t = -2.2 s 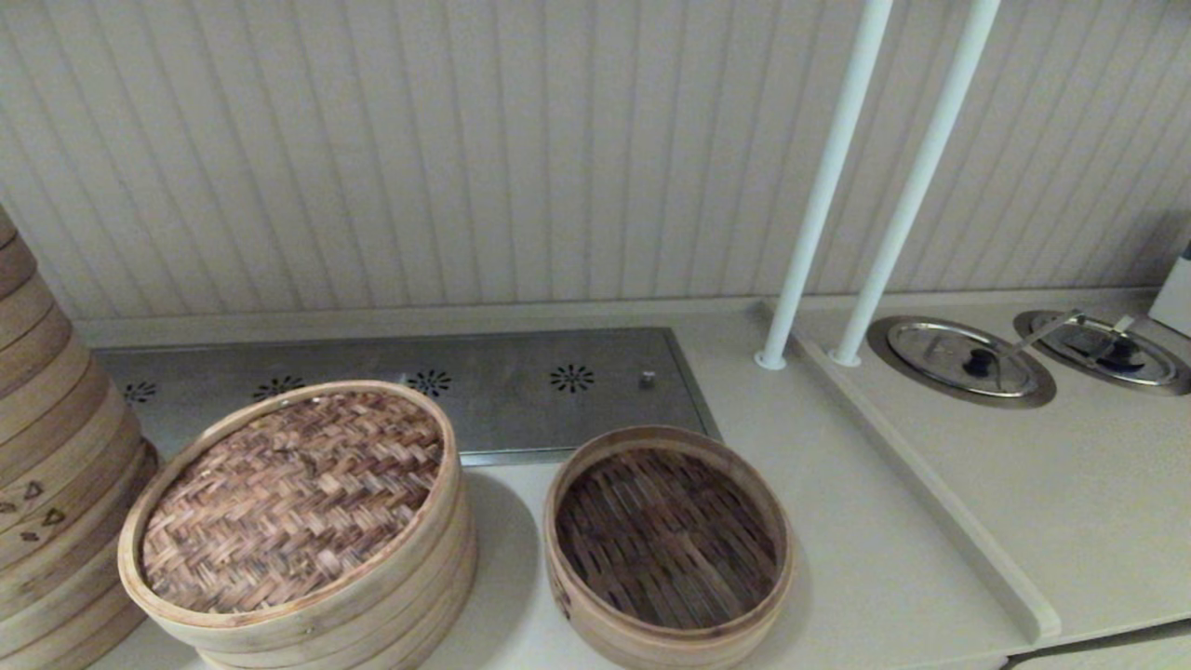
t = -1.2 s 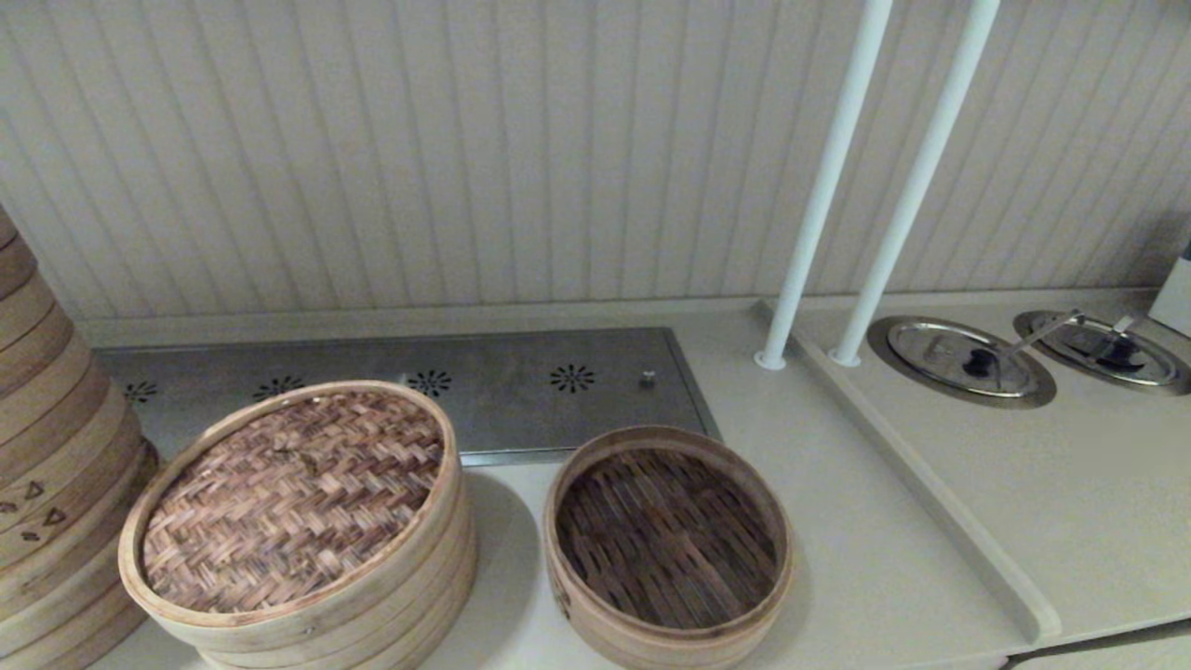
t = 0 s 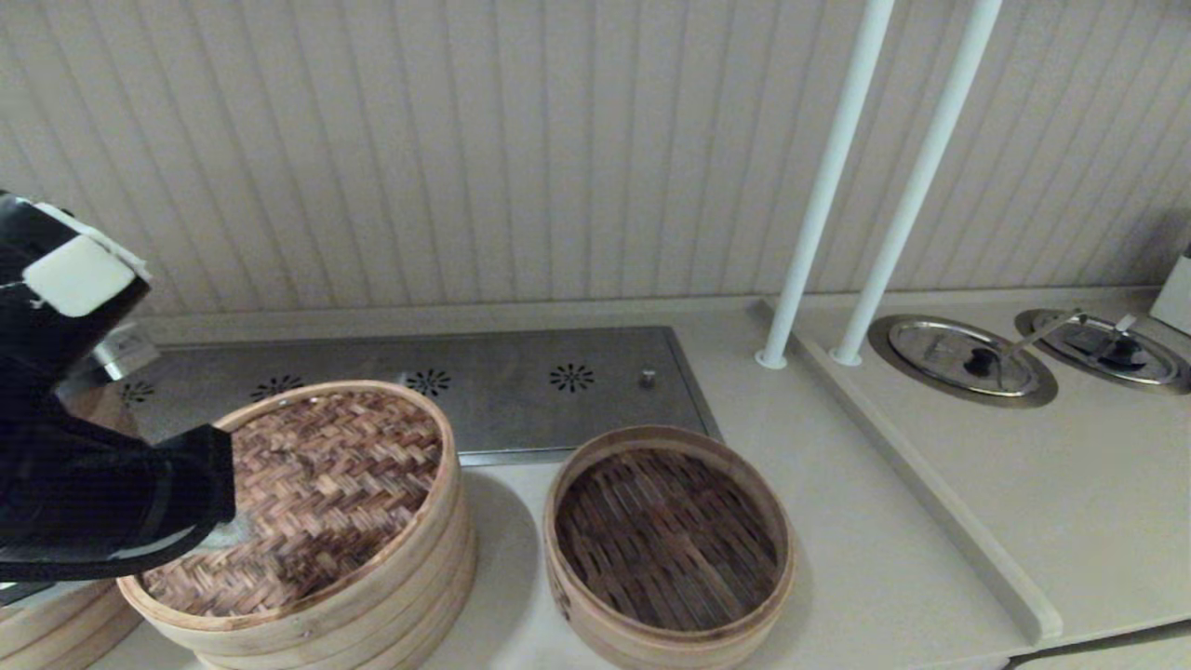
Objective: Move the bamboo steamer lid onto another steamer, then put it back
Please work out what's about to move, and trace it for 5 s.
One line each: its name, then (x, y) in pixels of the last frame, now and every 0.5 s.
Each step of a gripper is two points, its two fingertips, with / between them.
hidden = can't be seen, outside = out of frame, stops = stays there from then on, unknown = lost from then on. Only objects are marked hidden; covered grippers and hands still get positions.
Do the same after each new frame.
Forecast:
woven bamboo steamer lid: (290, 515) (289, 516) (288, 517) (287, 517) (287, 517) (287, 517) (287, 517) (287, 516) (282, 497) (276, 477) (295, 459)
robot's left gripper: (224, 529)/(243, 521) (225, 500)/(319, 463) (226, 488)/(341, 442) (217, 481)/(342, 440) (235, 462)/(354, 426) (240, 456)/(359, 426) (271, 450)/(330, 434) (298, 448)/(300, 448) (290, 423)/(292, 422) (278, 402)/(280, 401) (296, 376)/(298, 375)

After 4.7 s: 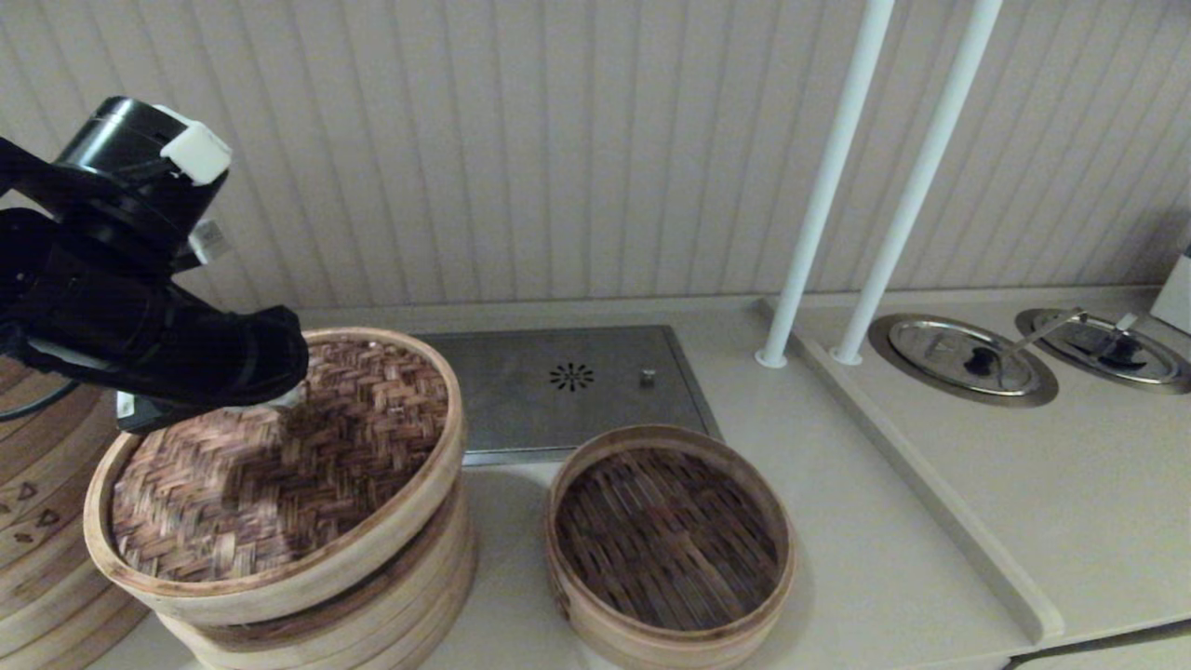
woven bamboo steamer lid: (275, 476) (316, 446) (422, 437) (515, 448) (608, 458) (632, 484) (648, 501) (656, 496) (676, 497) (675, 510) (666, 517)
robot's left gripper: (283, 394)/(285, 393) (328, 359)/(330, 359) (428, 351)/(430, 351) (536, 370)/(538, 369) (607, 389)/(609, 389) (639, 423)/(640, 423) (648, 440)/(650, 440) (660, 437)/(662, 437) (677, 438)/(679, 438) (676, 447)/(677, 448) (670, 453)/(671, 453)

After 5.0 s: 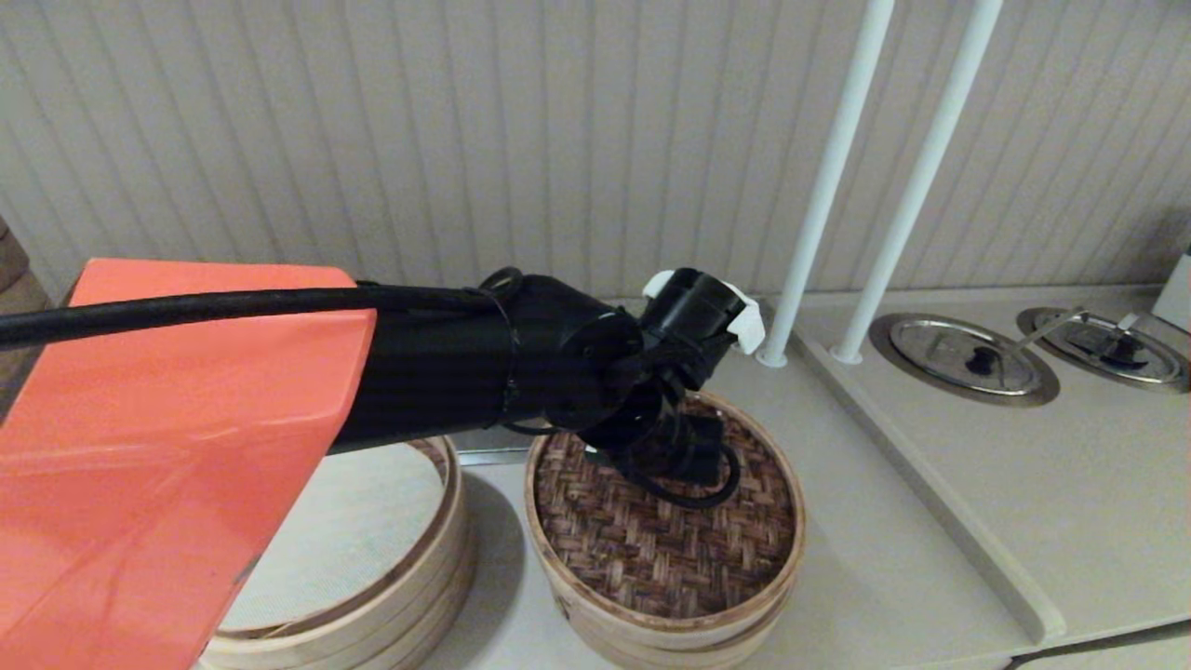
robot's left gripper: (670, 453)/(671, 453) (679, 457)/(680, 458) (681, 463)/(682, 463) (659, 454)/(690, 461) (616, 408)/(696, 422) (514, 374)/(623, 388) (339, 391)/(351, 392) (54, 509)/(57, 509) outside outside outside

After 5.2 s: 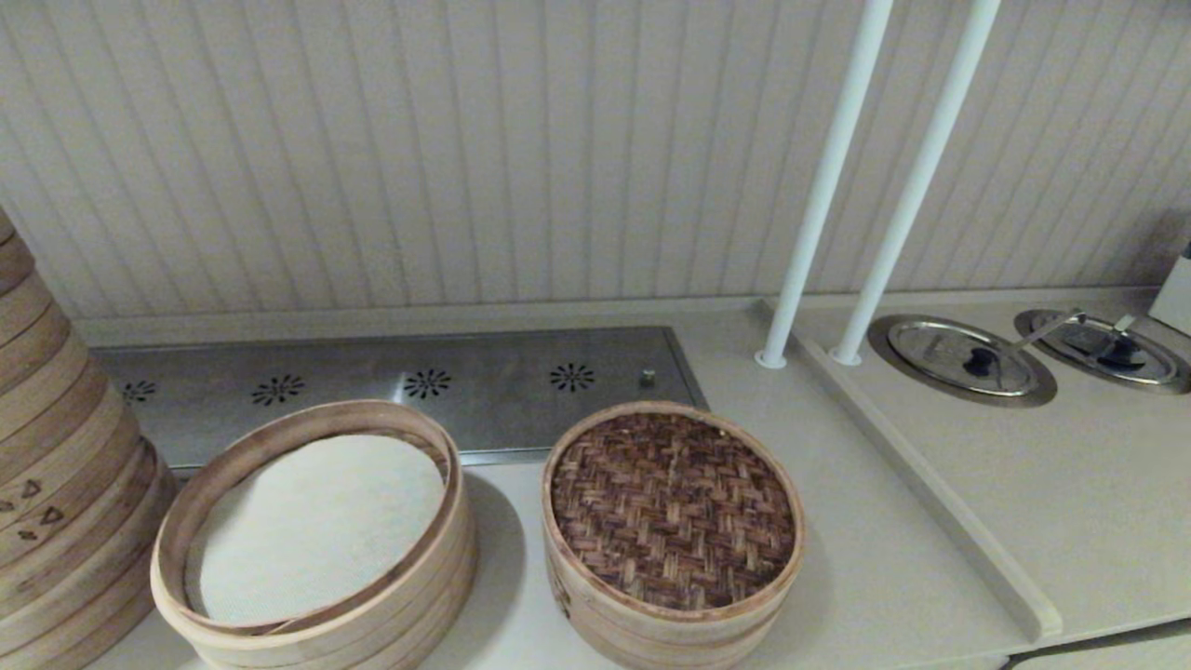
robot's left gripper: outside outside outside outside outside outside outside outside outside outside (324, 371)/(326, 371)

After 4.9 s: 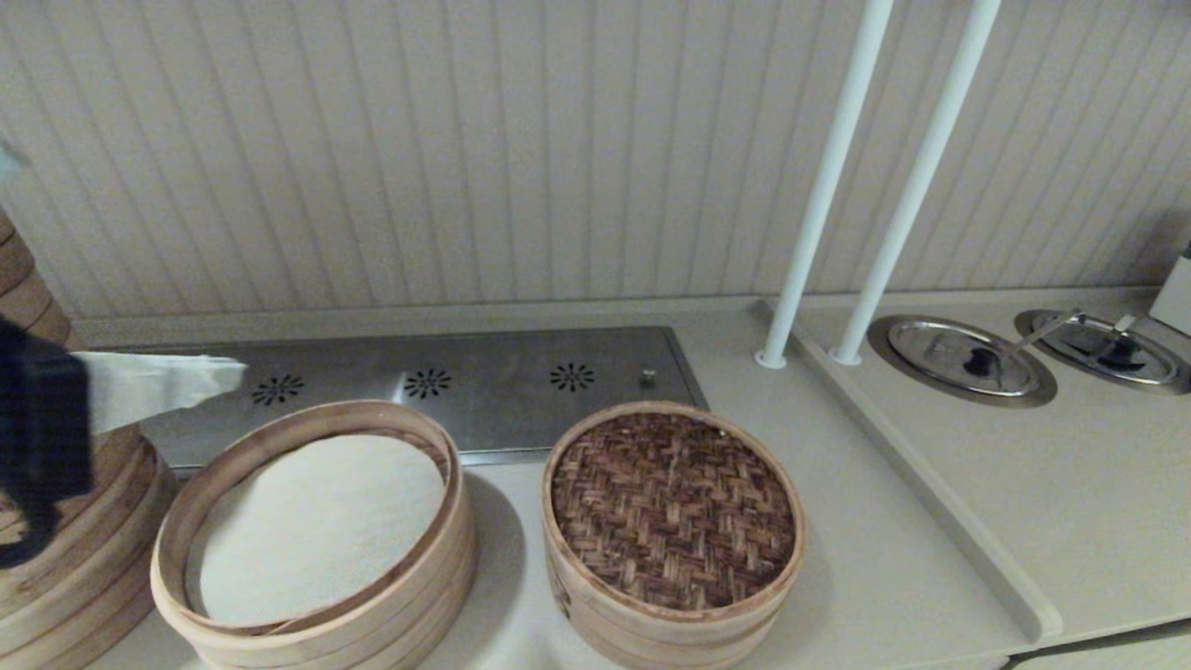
robot's left gripper: (231, 366)/(233, 367) (537, 415)/(539, 416) (678, 463)/(697, 470) (647, 452)/(723, 479) (640, 441)/(730, 470) (633, 451)/(731, 482) (628, 449)/(727, 482) (628, 455)/(726, 487) (617, 456)/(712, 489) (628, 462)/(693, 484) (654, 464)/(656, 465)

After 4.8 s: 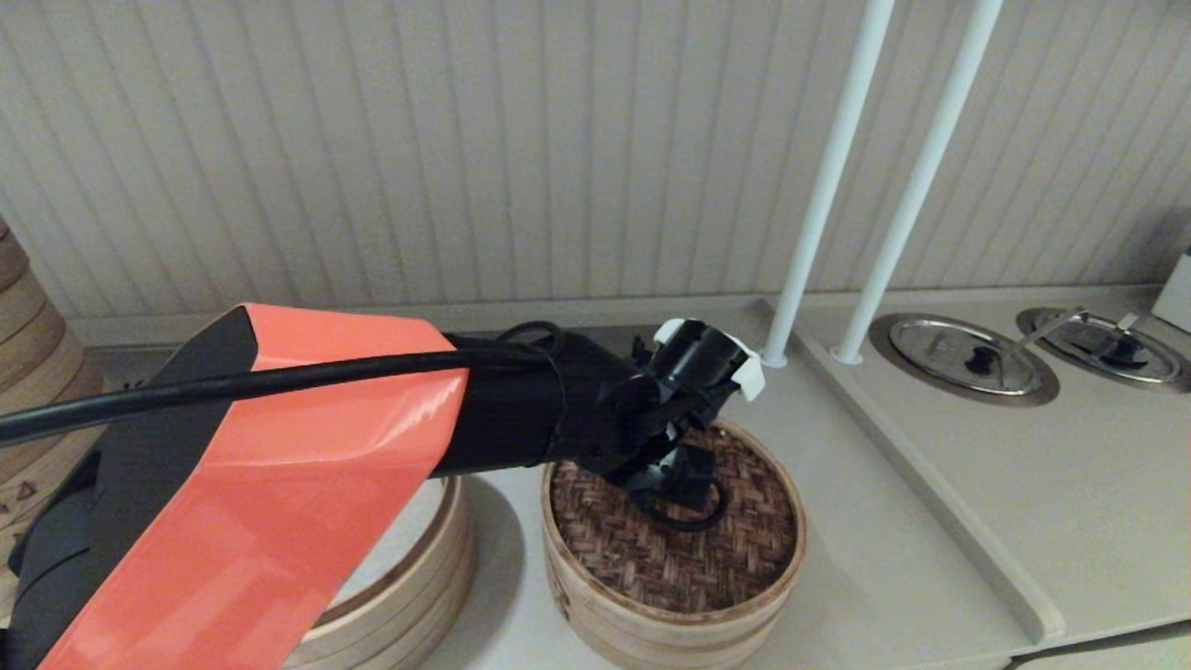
woven bamboo steamer lid: (674, 523) (674, 523) (674, 523) (674, 511) (669, 495) (649, 471) (549, 436) (435, 426) (355, 439) (321, 471) (293, 493)
robot's left gripper: (644, 463)/(674, 473) (656, 467)/(657, 468) (668, 456)/(670, 456) (670, 442)/(672, 443) (671, 423)/(673, 424) (650, 396)/(652, 396) (553, 358)/(554, 358) (431, 337)/(433, 337) (344, 367)/(346, 367) (314, 400)/(316, 401) (296, 413)/(298, 413)

